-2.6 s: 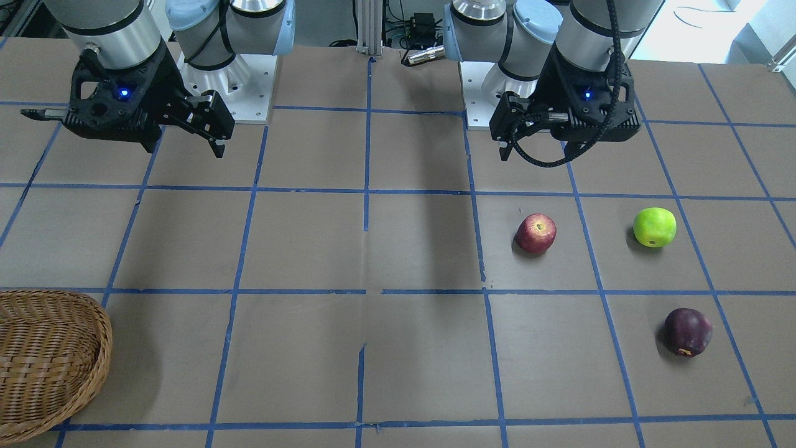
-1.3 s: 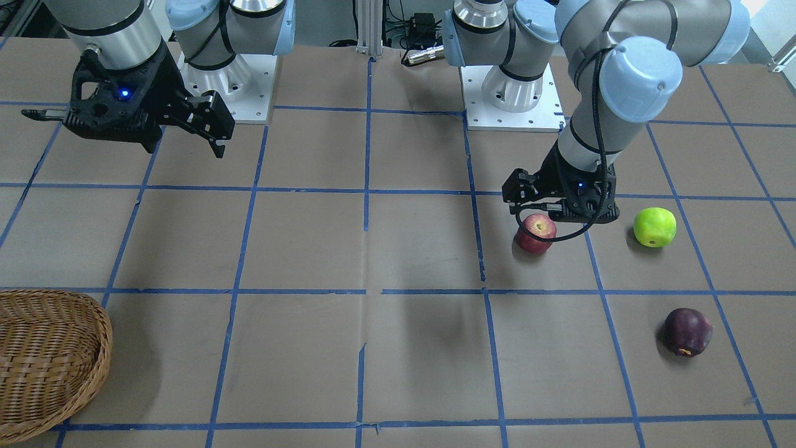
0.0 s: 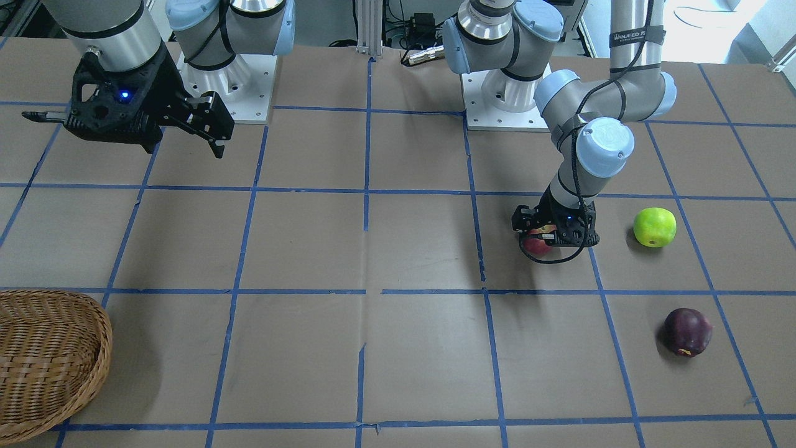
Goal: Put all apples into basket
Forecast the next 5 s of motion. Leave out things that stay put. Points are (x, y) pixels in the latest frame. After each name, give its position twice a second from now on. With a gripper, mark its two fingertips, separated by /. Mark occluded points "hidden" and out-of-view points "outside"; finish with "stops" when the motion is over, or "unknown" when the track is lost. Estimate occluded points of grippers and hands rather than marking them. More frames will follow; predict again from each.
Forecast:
red apple: (537, 236) (515, 253) (479, 268) (403, 278) (359, 278) stops
robot's left gripper: (559, 236)/(520, 235) (551, 248)/(518, 252) (494, 264)/(460, 270) (415, 273)/(381, 285) (379, 265)/(344, 280) (406, 266)/(364, 282) (491, 273)/(442, 275) (582, 245)/(532, 240) (658, 225)/(612, 221) (685, 226)/(642, 219) (671, 226)/(631, 219)
robot's right gripper: (219, 153)/(158, 149) (220, 153)/(158, 149) (220, 154)/(158, 149) (220, 156)/(159, 151) (226, 162)/(167, 157) (229, 173)/(172, 167) (261, 201)/(205, 194) (345, 242)/(295, 233) (371, 254)/(325, 248) (375, 267)/(331, 261) (375, 275)/(332, 269)

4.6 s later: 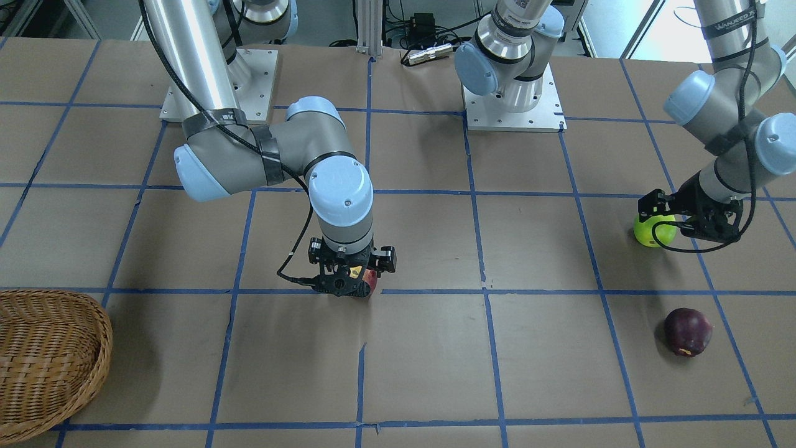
red apple: (357, 277) (356, 279) (323, 285) (199, 302) hidden hidden hidden hidden hidden hidden hidden
green apple: (654, 227) (656, 229) (650, 235) (618, 253) (559, 265) (475, 273) (392, 280) (362, 283) stops
robot's left gripper: (682, 226)/(640, 219) (669, 228)/(631, 221) (677, 231)/(640, 225) (646, 246)/(607, 242) (566, 277)/(529, 280) (450, 290)/(411, 297) (385, 274)/(347, 282) (389, 275)/(348, 286) (450, 279)/(407, 292) (590, 284)/(548, 285) (696, 300)/(649, 294)
robot's right gripper: (376, 271)/(332, 265) (374, 276)/(332, 271) (364, 280)/(327, 275) (255, 297)/(211, 288) (74, 307)/(22, 302) outside outside outside outside (74, 313)/(12, 310) (256, 286)/(199, 284)

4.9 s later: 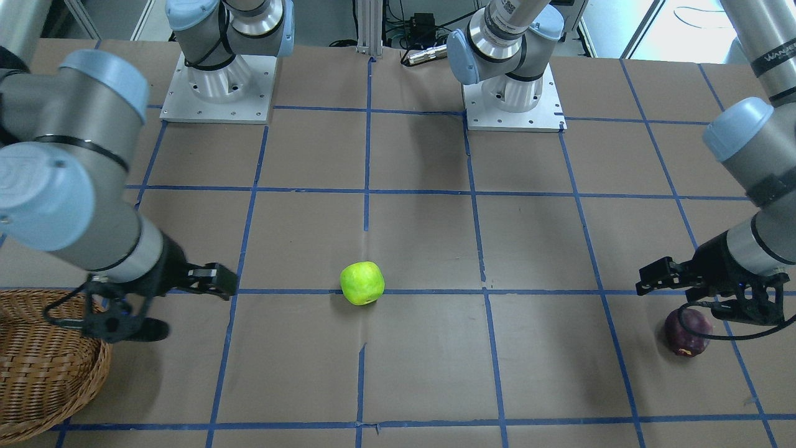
green apple: (362, 283) (362, 283) (361, 284) (359, 286) (358, 287) (314, 293) (195, 306) (76, 320) (11, 334) (4, 349) (6, 352)
dark purple apple: (687, 331) (687, 331) (686, 332) (685, 334) (666, 335) (586, 331) (495, 317) (403, 303) (357, 293) (359, 288) (358, 285)
robot's left gripper: (684, 297)/(638, 291) (721, 315)/(674, 309) (713, 331)/(667, 324) (707, 335)/(667, 329) (688, 330)/(645, 325) (595, 327)/(552, 329) (490, 314)/(451, 327) (386, 295)/(350, 311) (368, 275)/(334, 290) (380, 272)/(342, 291) (407, 279)/(365, 299)
robot's right gripper: (226, 292)/(168, 288) (341, 273)/(288, 278) (374, 271)/(326, 279) (379, 274)/(333, 282) (380, 279)/(337, 288) (376, 282)/(336, 291) (298, 295)/(251, 298) (114, 312)/(56, 312) (8, 336)/outside (11, 351)/outside (24, 346)/outside

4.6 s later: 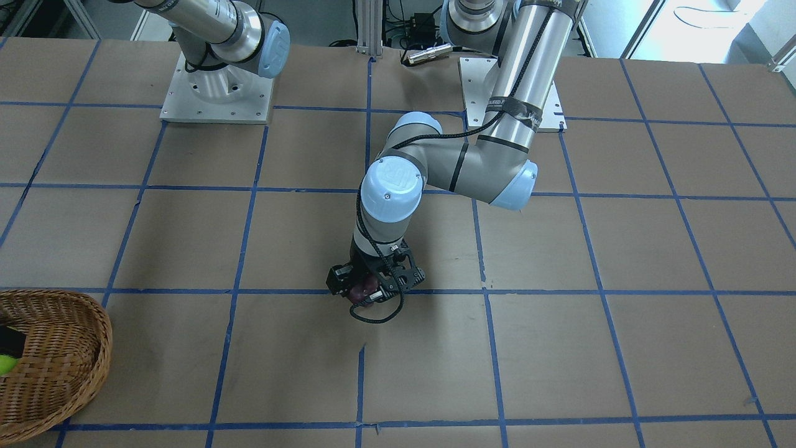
dark purple apple: (359, 286) (358, 285) (356, 284) (356, 284) (356, 284) (356, 284) (356, 287) (355, 290) (314, 294) (146, 322) (93, 331)
robot's left gripper: (383, 274)/(344, 293) (420, 273)/(376, 293) (474, 206)/(416, 213) (540, 195)/(476, 185) (562, 166)/(501, 157) (575, 160)/(514, 156) stops
robot's right gripper: (16, 351)/outside (22, 340)/outside (72, 310)/(6, 313) (255, 278)/(196, 287) (342, 260)/(293, 274) (370, 263)/(326, 278) (376, 265)/(333, 281) (374, 276)/(337, 290) (351, 284)/(310, 297) (177, 317)/(126, 315) (66, 325)/(15, 317)

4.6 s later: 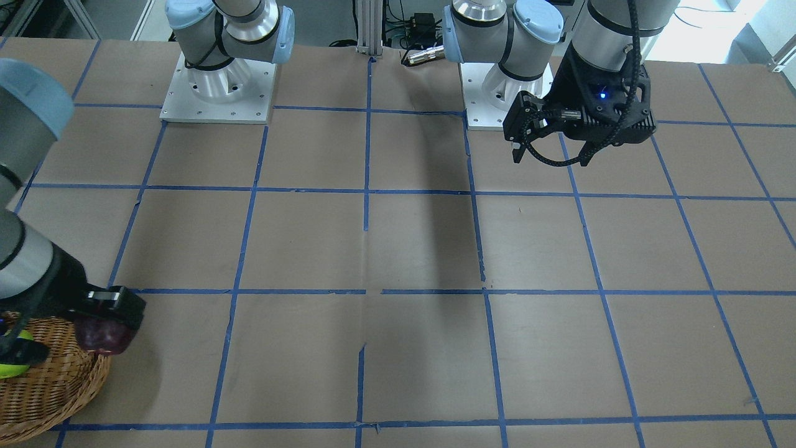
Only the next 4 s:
dark purple apple: (105, 329) (89, 332) (74, 336) (61, 340) (68, 339) stops
robot's right gripper: (137, 321)/(86, 316) (60, 327)/(10, 320) (69, 346)/(21, 341) (72, 349)/(17, 344) (59, 314)/outside (107, 224)/(42, 216) (194, 154)/(132, 151) (204, 142)/(143, 139) (209, 140)/(148, 136)

